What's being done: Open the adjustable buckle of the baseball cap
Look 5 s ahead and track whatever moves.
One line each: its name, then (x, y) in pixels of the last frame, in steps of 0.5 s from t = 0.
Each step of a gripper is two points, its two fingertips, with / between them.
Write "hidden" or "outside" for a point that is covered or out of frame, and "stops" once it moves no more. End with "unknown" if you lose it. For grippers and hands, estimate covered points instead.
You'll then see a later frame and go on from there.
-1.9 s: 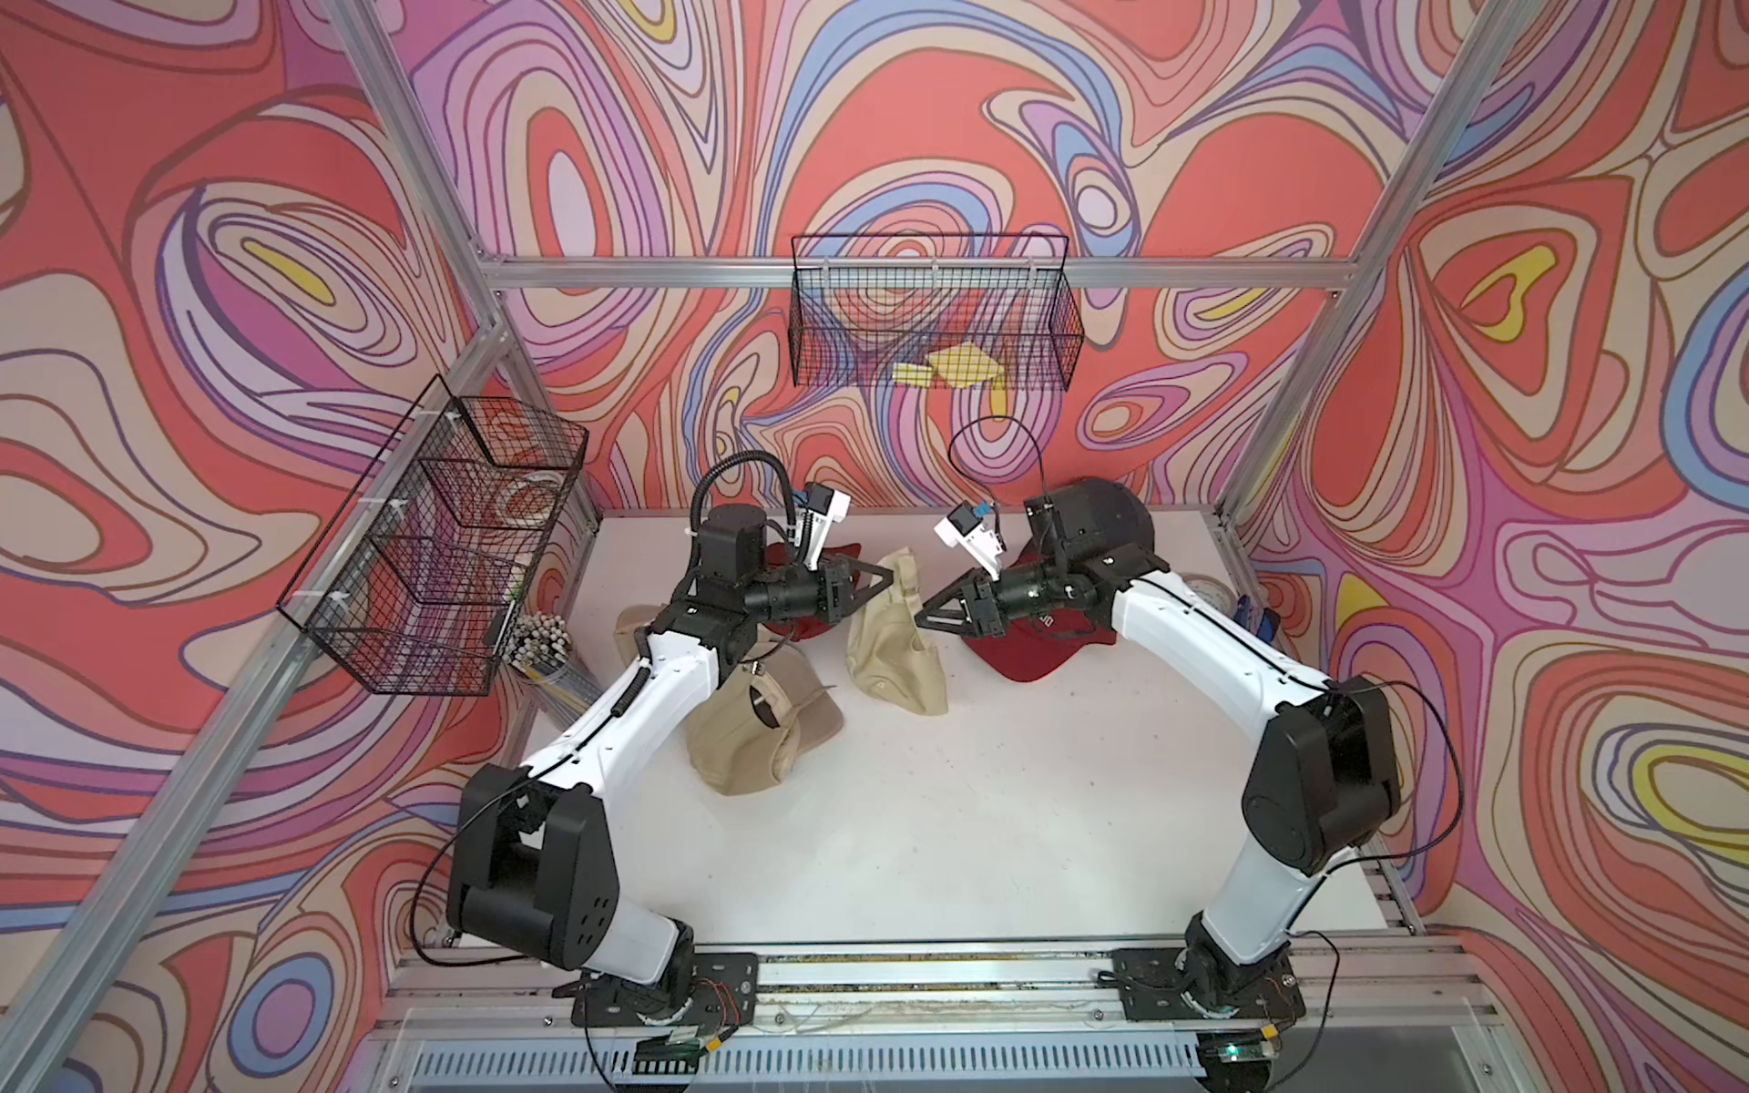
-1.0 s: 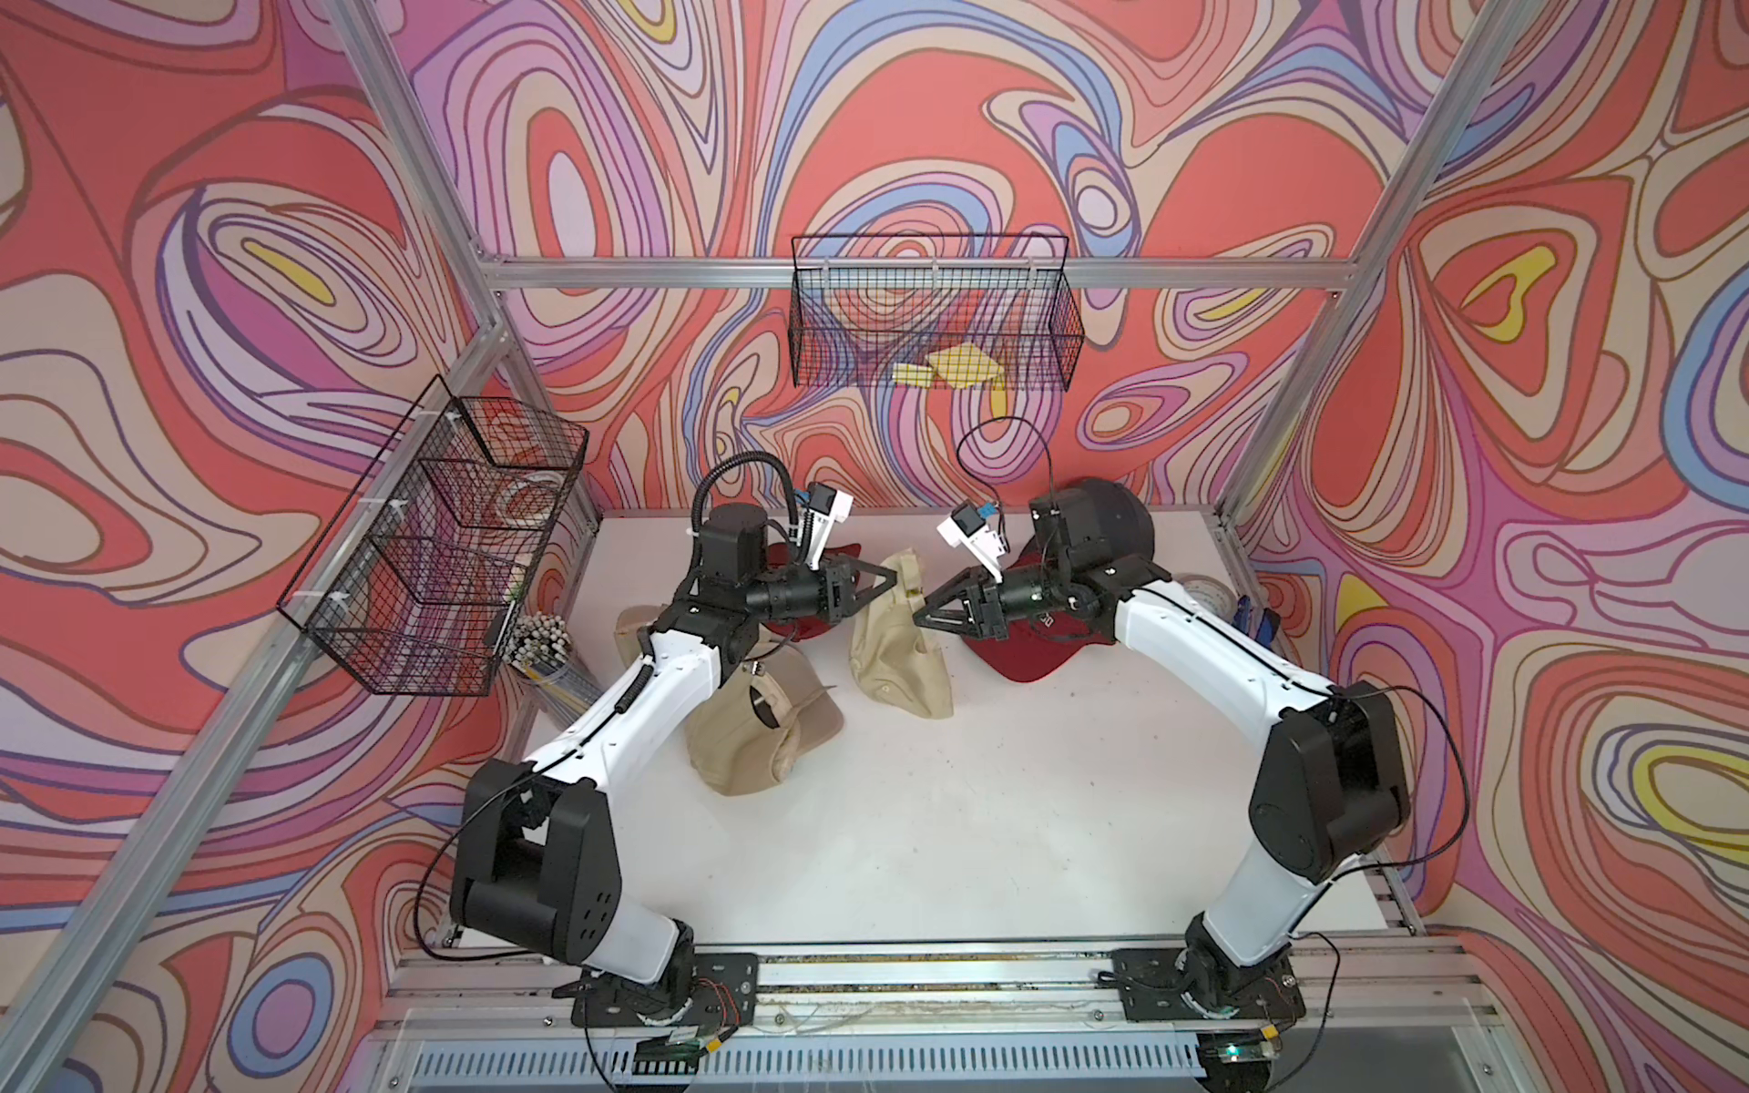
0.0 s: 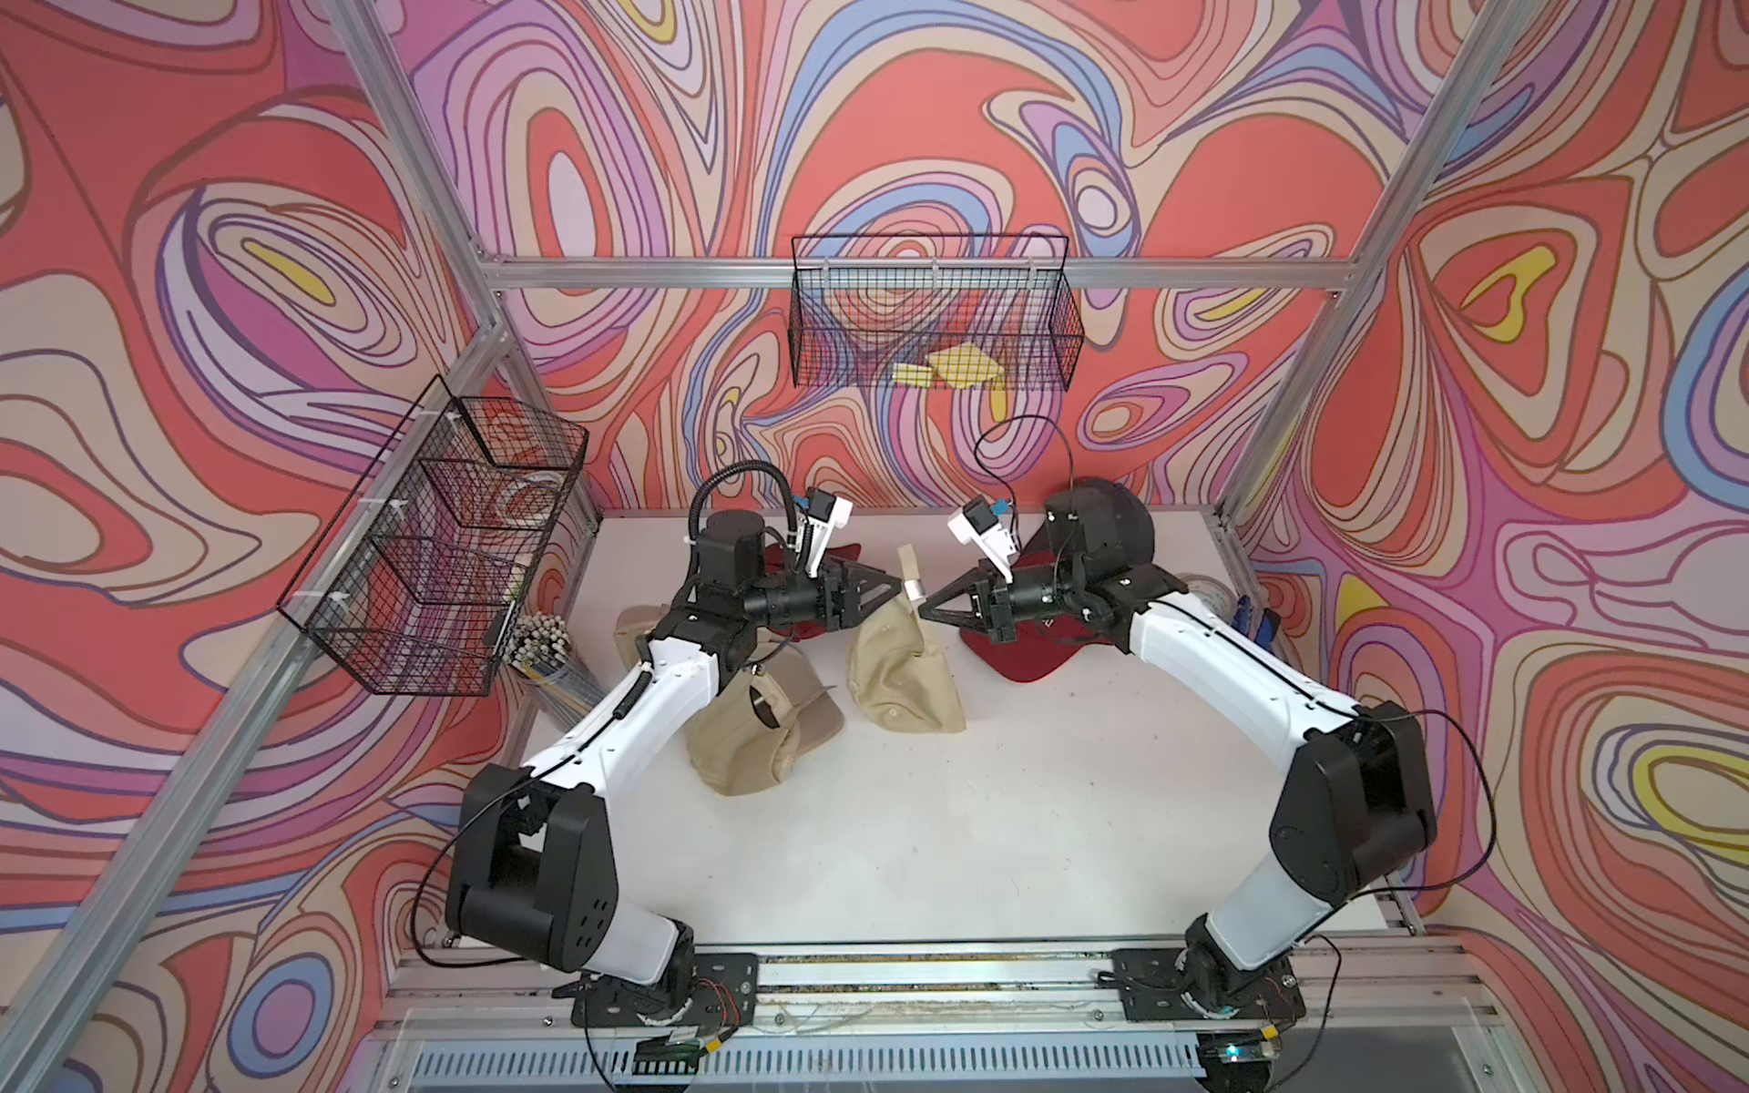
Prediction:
beige baseball cap: (902, 669) (910, 673) (914, 687) (917, 697) (909, 696) (904, 699) (903, 706) (894, 708) (880, 690) (860, 669) (847, 656)
robot's left gripper: (884, 576)/(900, 585) (872, 587)/(888, 615) (890, 593)/(909, 645) (894, 609)/(905, 647) (896, 607)/(909, 653) (902, 618)/(912, 658) (903, 624)/(911, 651) (905, 627)/(907, 635) (907, 615)/(908, 617) (853, 568)/(855, 569) (853, 561)/(855, 563)
robot's right gripper: (921, 611)/(921, 610) (923, 615)/(923, 614) (923, 623)/(923, 622) (923, 625)/(923, 625) (920, 631)/(919, 631) (915, 636)/(915, 635) (911, 642)/(911, 641) (909, 644)/(908, 643) (907, 637)/(907, 636) (897, 657)/(896, 657) (899, 640)/(914, 608)

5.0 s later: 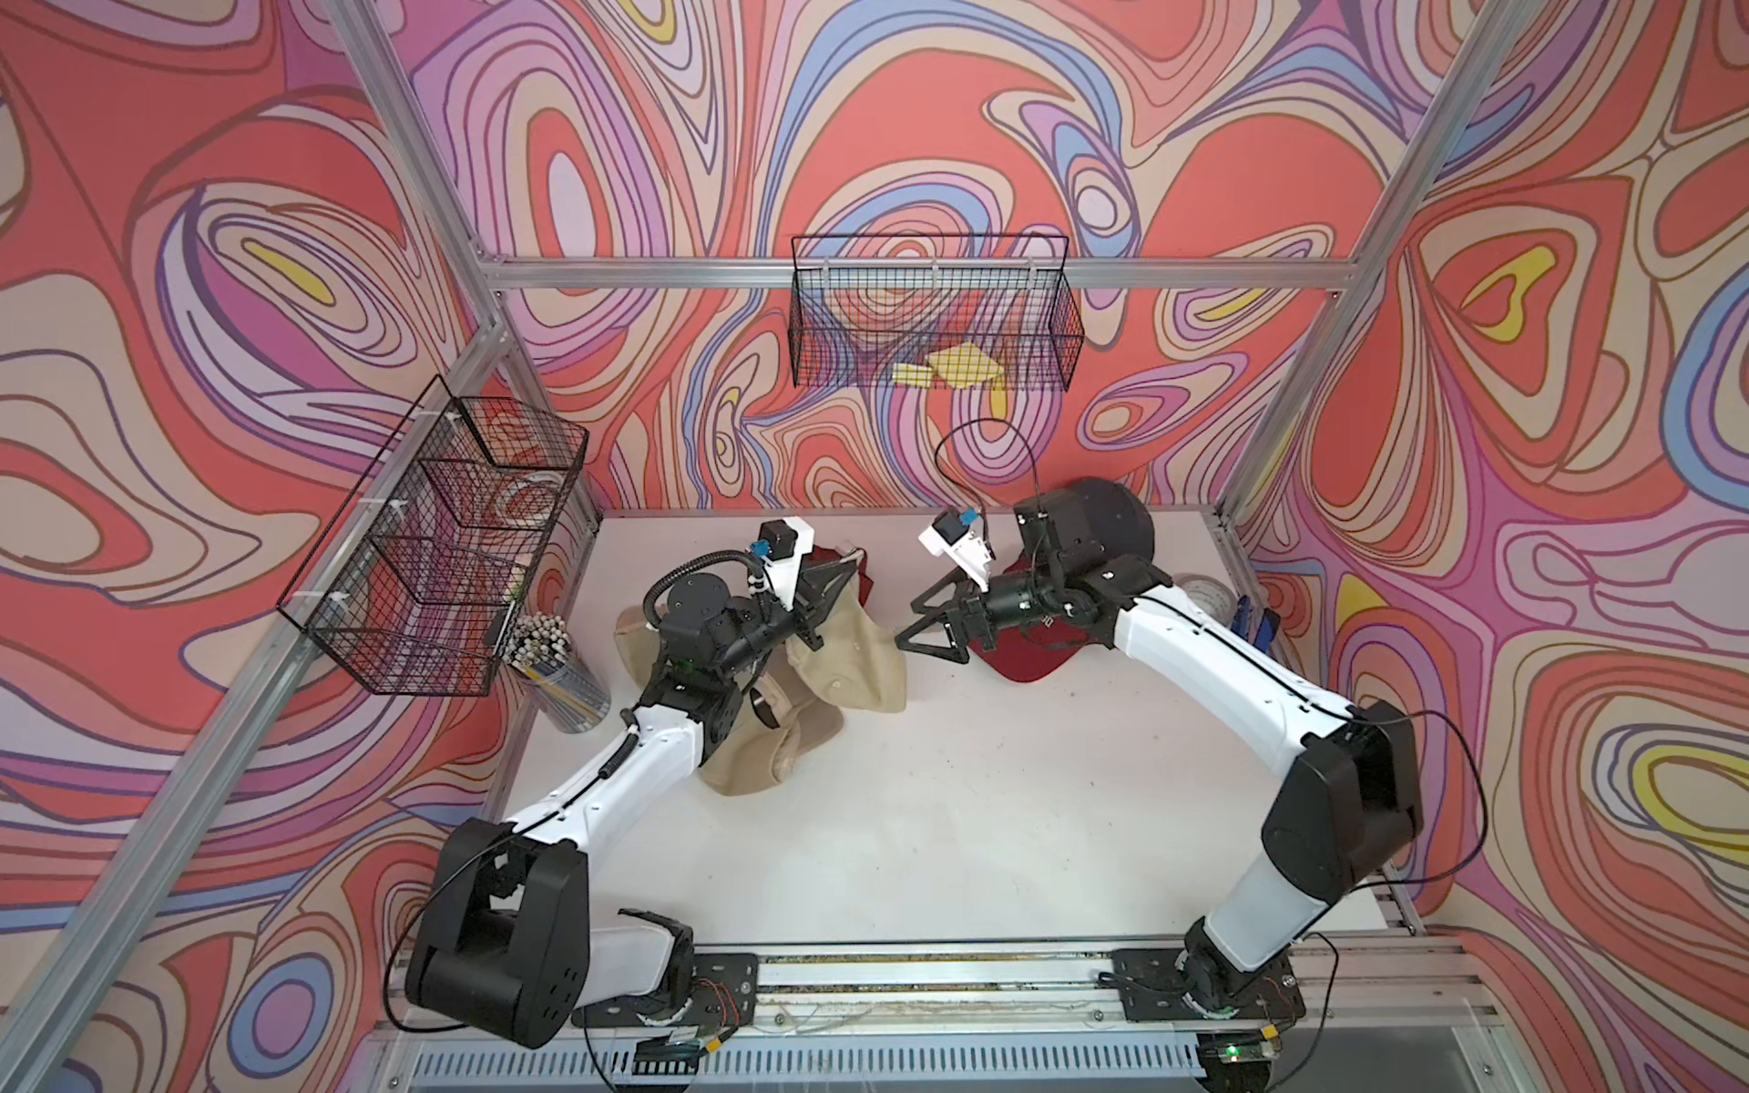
beige baseball cap: (847, 656) (871, 663) (860, 672) (843, 682) (828, 691) stops
dark red baseball cap: (1039, 615) (1039, 615) (1039, 615) (1039, 615) (1039, 615) (1039, 615) (1039, 615) (1039, 615) (1040, 609) (1035, 588) (1028, 575)
robot's left gripper: (853, 561)/(855, 563) (877, 569)/(879, 570) (798, 575)/(829, 585) (834, 577)/(871, 595) (895, 614)/(929, 642) (915, 636)/(947, 665) (928, 660)/(958, 689) (934, 665)/(961, 694) (937, 668)/(962, 697) (940, 657)/(968, 684) (961, 634)/(988, 673)
robot's right gripper: (899, 641)/(914, 609) (917, 590)/(947, 563) (922, 580)/(957, 557) (977, 558)/(1027, 554) (1080, 589)/(1133, 609) (1095, 605)/(1133, 634) (1095, 617)/(1123, 642) (1101, 627)/(1122, 645) (1102, 633)/(1107, 637) (1087, 582)/(1088, 582) (1045, 559)/(1046, 559)

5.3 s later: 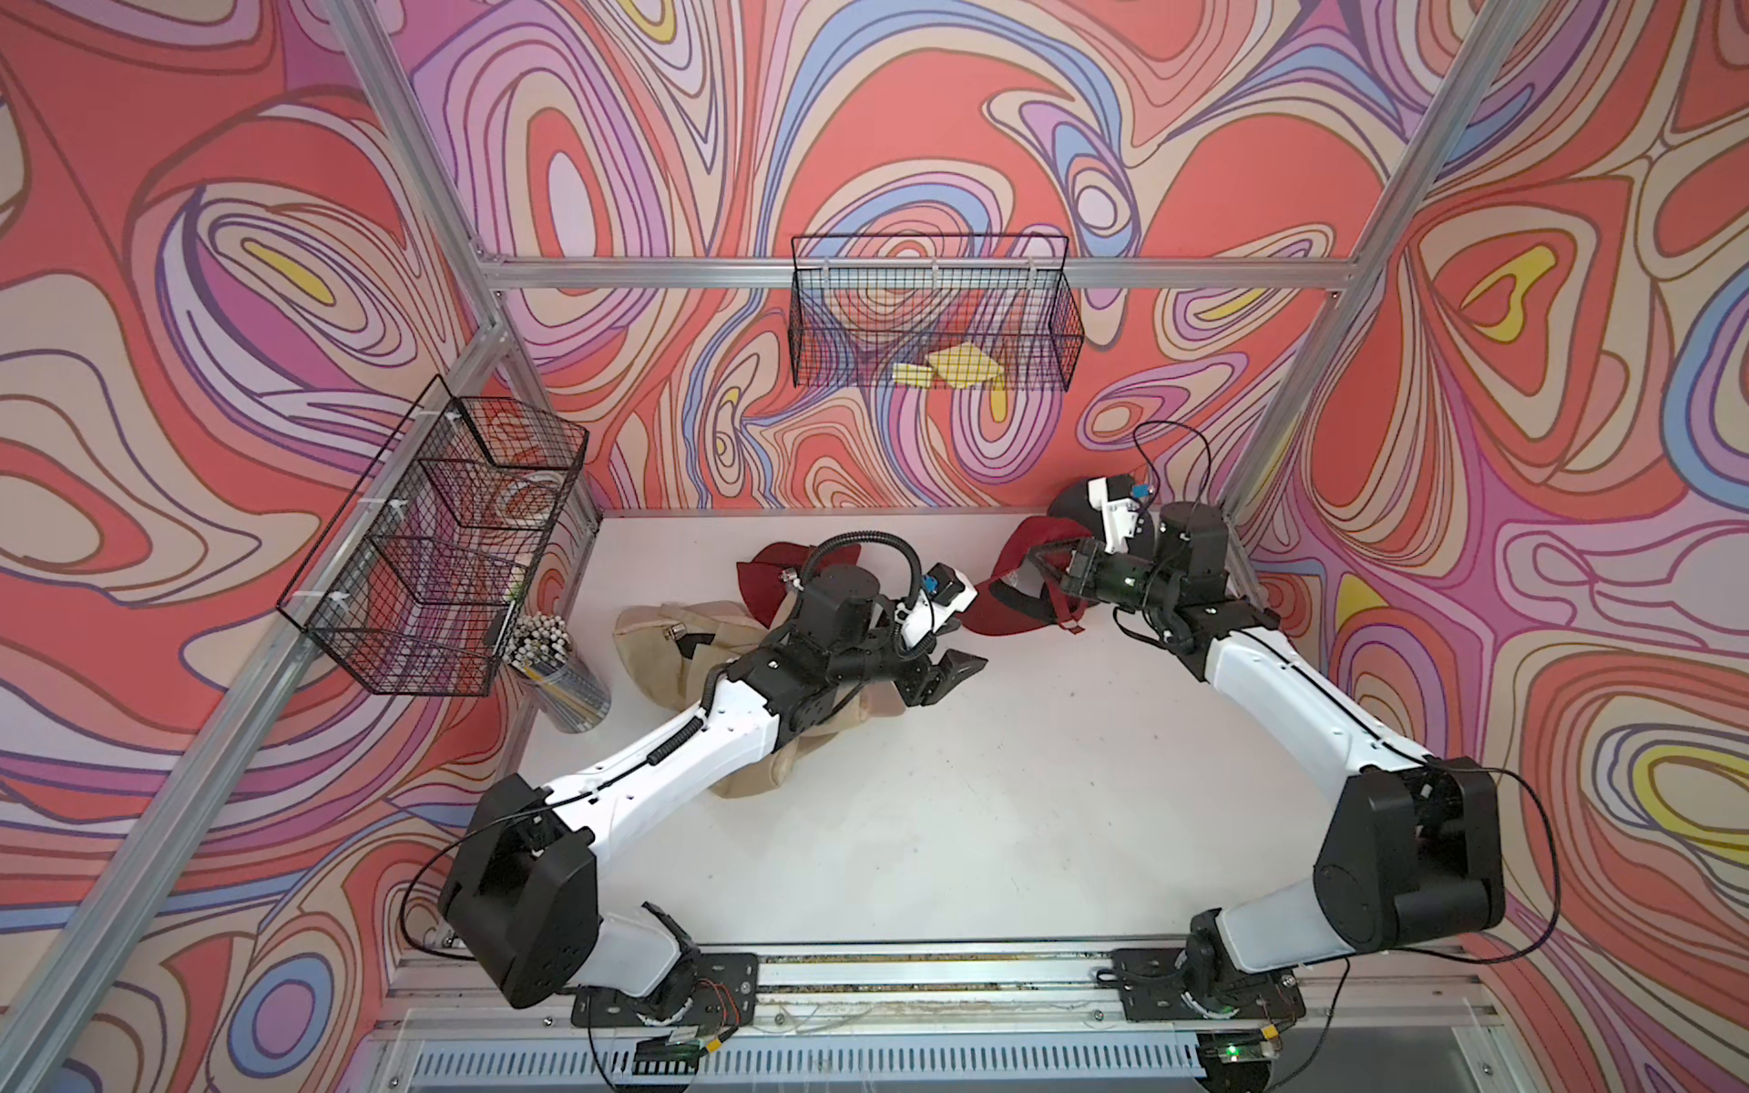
dark red baseball cap: (1025, 577) (998, 575) (978, 577) (965, 583) (950, 584) (931, 568) (911, 552) stops
robot's left gripper: (961, 626)/(985, 663) (929, 610)/(957, 648) (892, 574)/(923, 611) (911, 595)/(935, 634) (903, 596)/(921, 623) (886, 583)/(888, 585) (847, 565)/(849, 566) stops
robot's right gripper: (1028, 551)/(1029, 551) (990, 544)/(991, 544) (982, 538)/(982, 538) (970, 551)/(970, 551) (954, 557)/(954, 557) (945, 546)/(958, 543) (961, 548)/(988, 548) (981, 532)/(995, 559) (1000, 507)/(998, 533) (1002, 497)/(996, 530) (1005, 499)/(1001, 519)

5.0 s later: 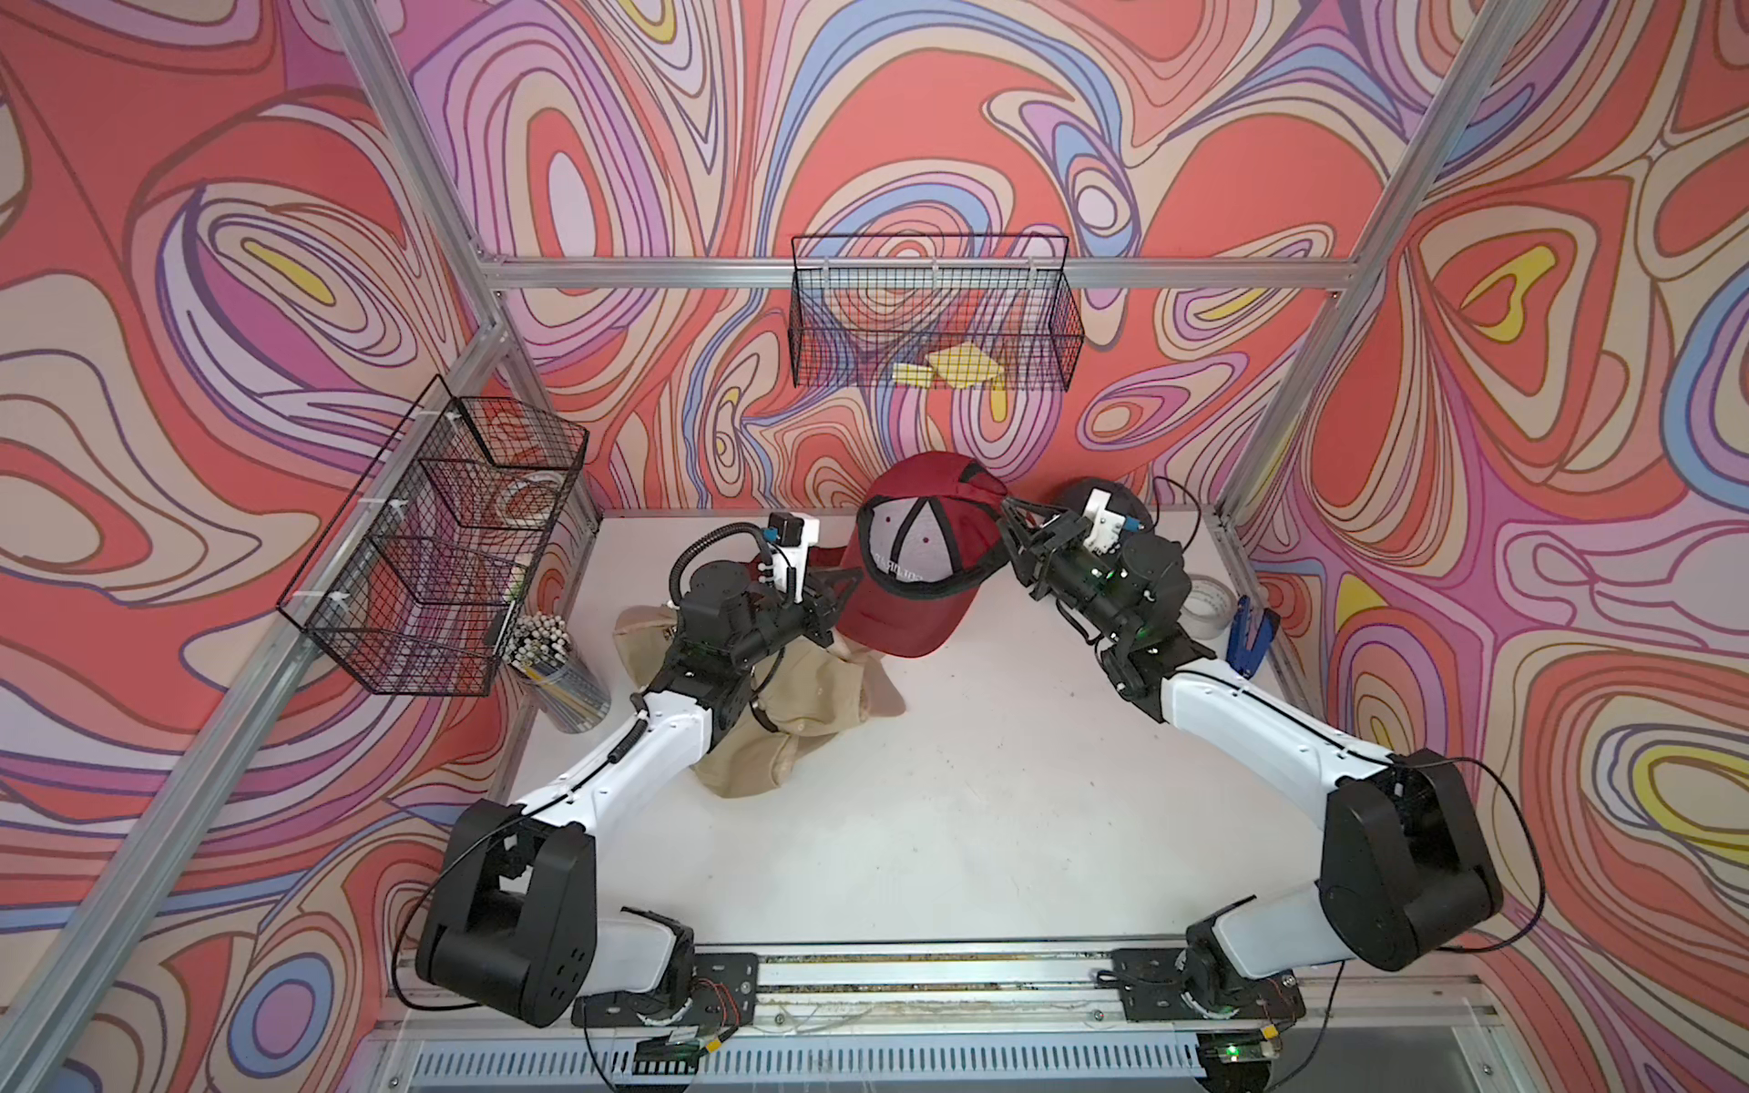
dark red baseball cap: (921, 552) (936, 562) (946, 577) (946, 603) (947, 627) (954, 638) (953, 666) (940, 673) (940, 678) stops
robot's left gripper: (859, 571)/(861, 572) (884, 583)/(886, 584) (895, 587)/(907, 595) (907, 597)/(929, 614) (907, 581)/(932, 603) (914, 596)/(935, 619) (918, 609)/(938, 631) (927, 615)/(928, 616) (929, 612)/(930, 613) (934, 627)/(935, 628) (934, 627)/(934, 628)
robot's right gripper: (1005, 498)/(1001, 518) (1017, 498)/(1016, 501) (996, 478)/(996, 479) (975, 485)/(975, 486) (963, 557)/(963, 557) (963, 593)/(963, 592) (947, 619)/(947, 619) (934, 636)/(939, 625) (960, 584)/(981, 576) (967, 613)/(986, 621) (963, 617)/(972, 623)

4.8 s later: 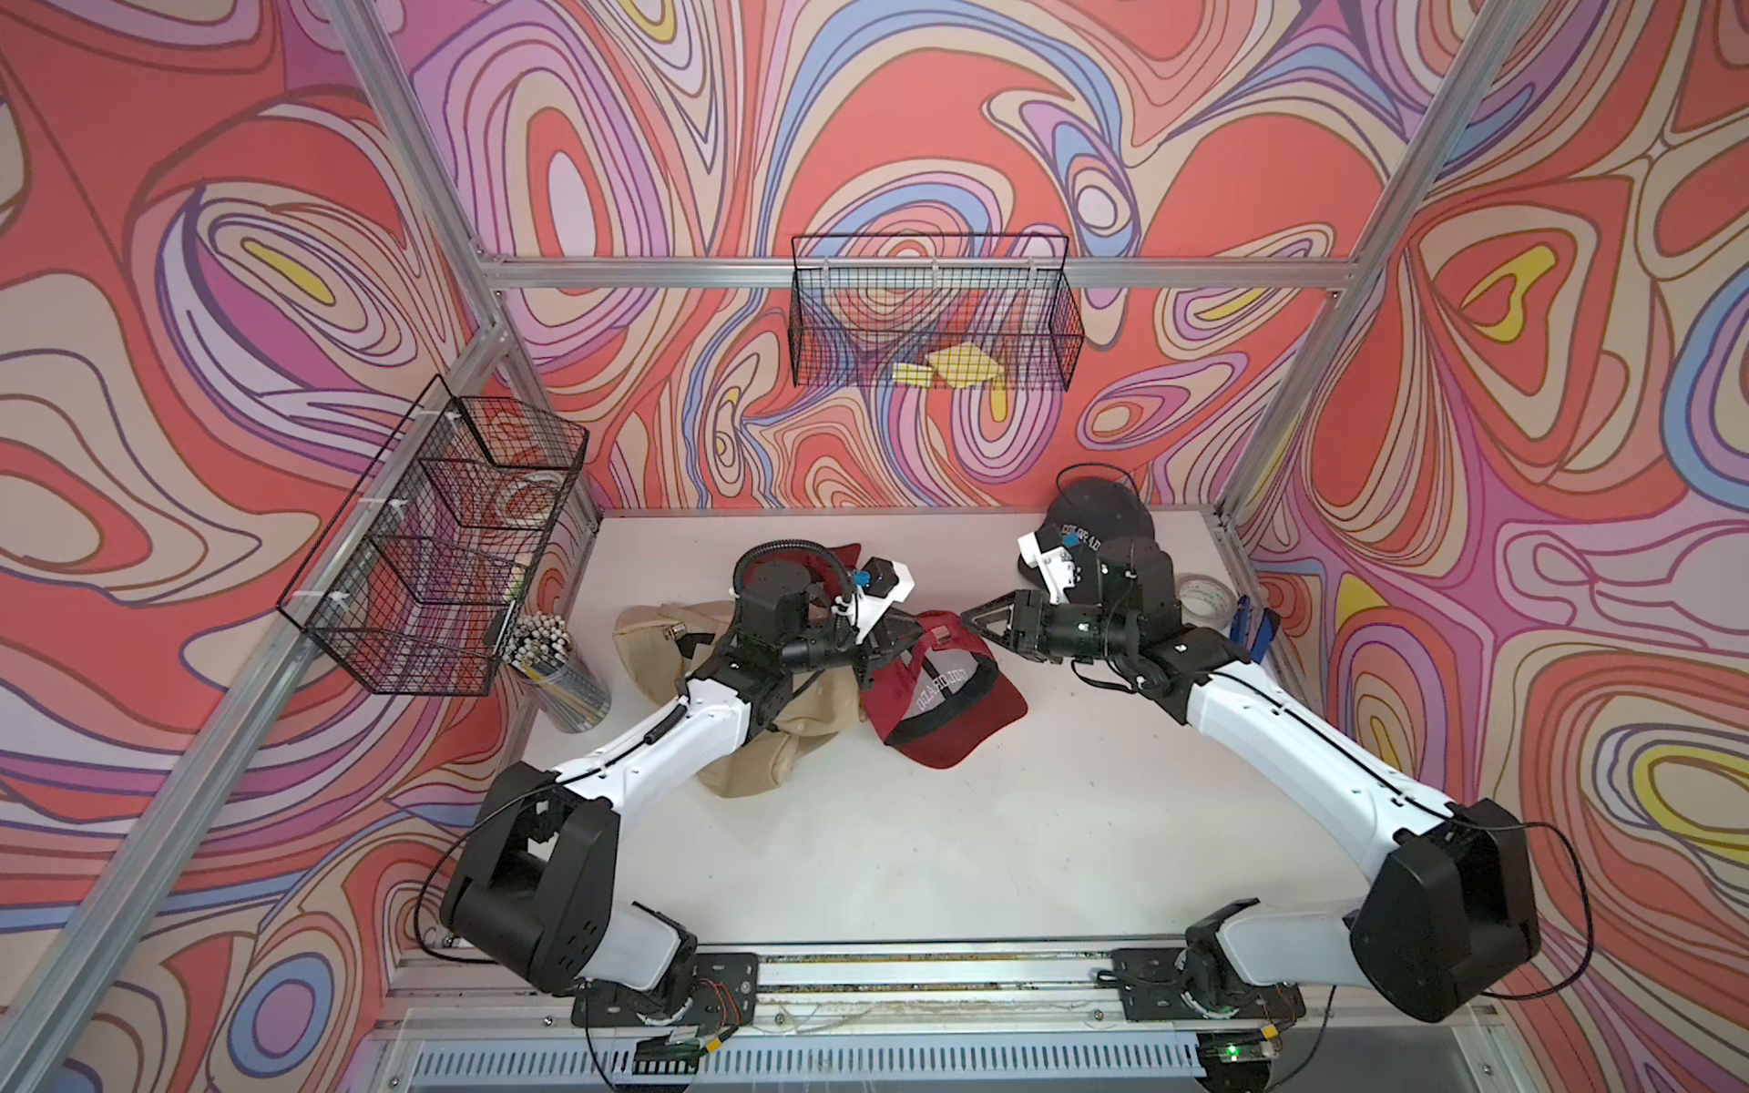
robot's right gripper: (963, 618)/(975, 624) (961, 620)/(970, 626) (960, 621)/(970, 629) (958, 621)/(963, 627) (958, 627)/(959, 628) (938, 608)/(938, 608) (956, 609)/(974, 612) (981, 644)/(1002, 632) (966, 644)/(991, 623) (946, 649)/(970, 623) (947, 621)/(962, 610)

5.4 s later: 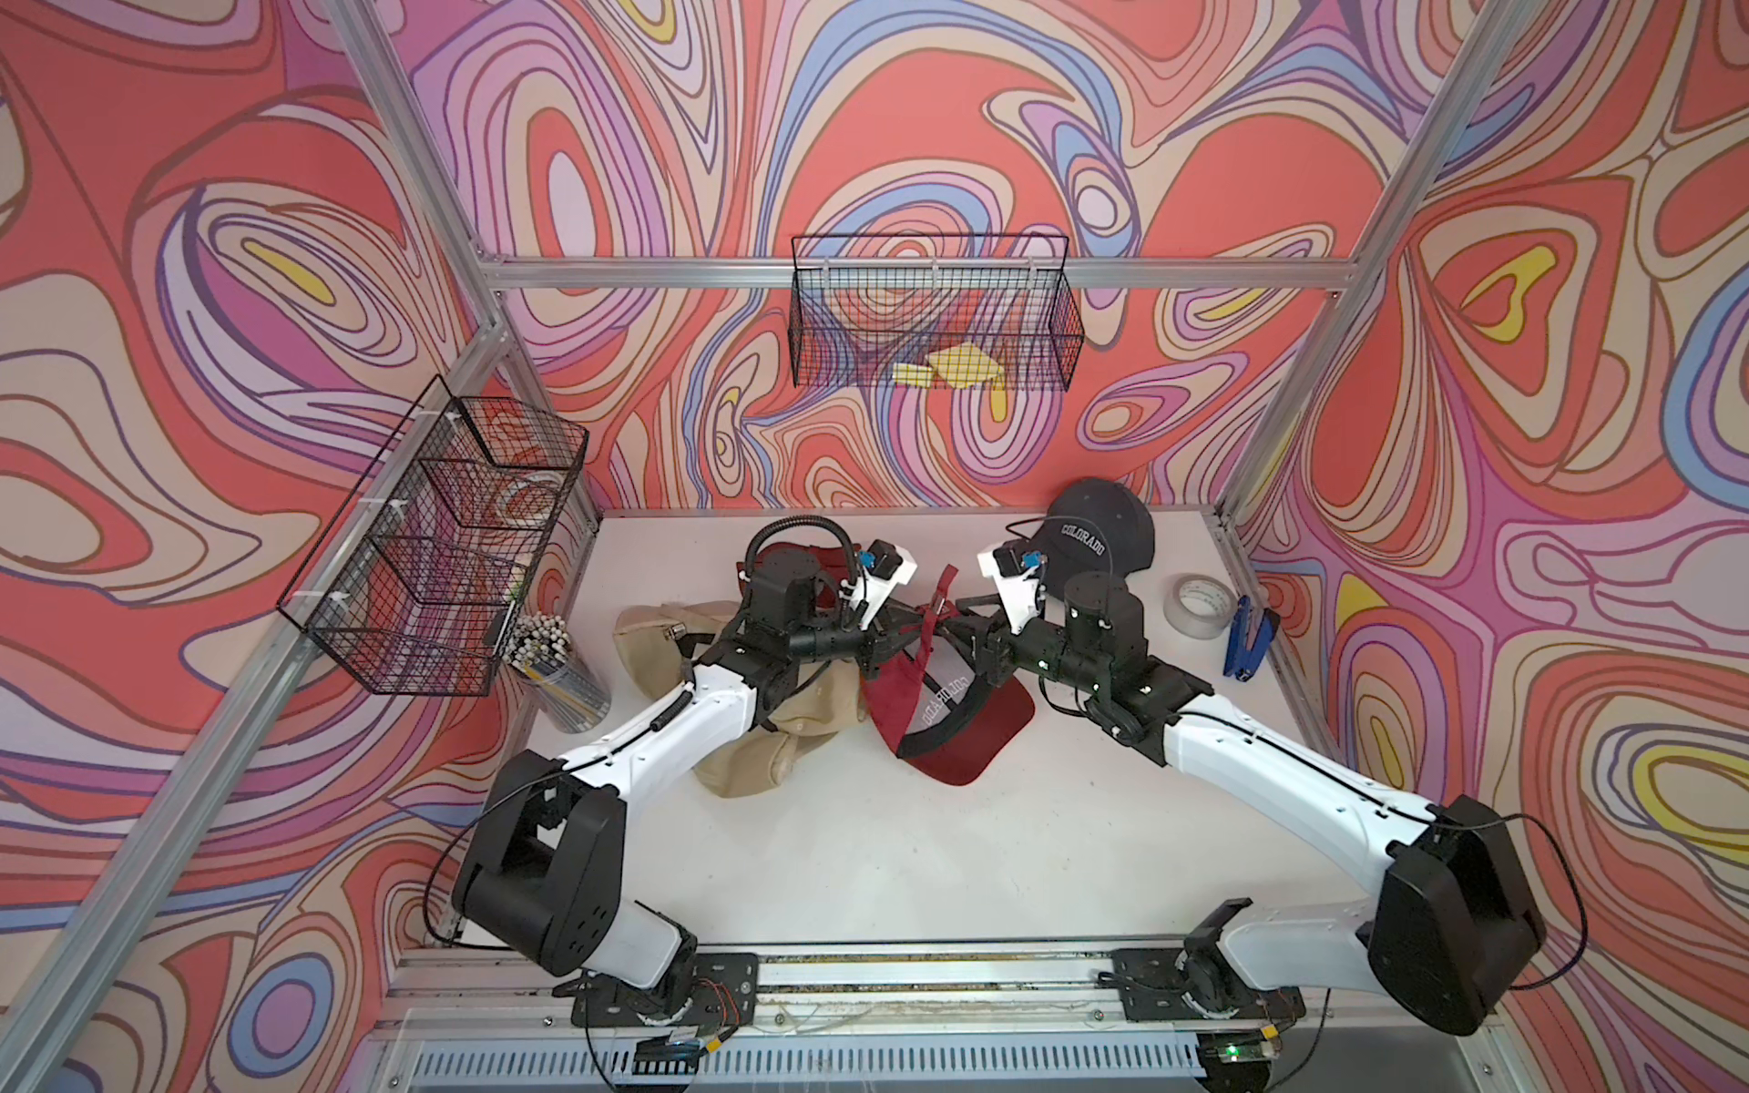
dark red baseball cap: (946, 700) (942, 693) (946, 680) (963, 662) (944, 687) (938, 696) (937, 694) (933, 694) (928, 692) stops
robot's left gripper: (935, 621)/(936, 623) (935, 616)/(939, 622) (923, 593)/(938, 618) (911, 579)/(927, 614) (912, 588)/(924, 623) (921, 601)/(929, 630) (930, 604)/(937, 633) (935, 617)/(939, 634) (935, 622)/(935, 623) (936, 620)/(936, 621) (925, 605)/(925, 606)
robot's right gripper: (935, 622)/(955, 606) (928, 625)/(938, 614) (933, 597)/(934, 596) (965, 576)/(966, 575) (944, 614)/(944, 612) (940, 622)/(940, 621) (939, 624)/(939, 623) (935, 628)/(935, 626) (935, 631)/(935, 629) (934, 634)/(935, 613) (965, 602)/(984, 573)

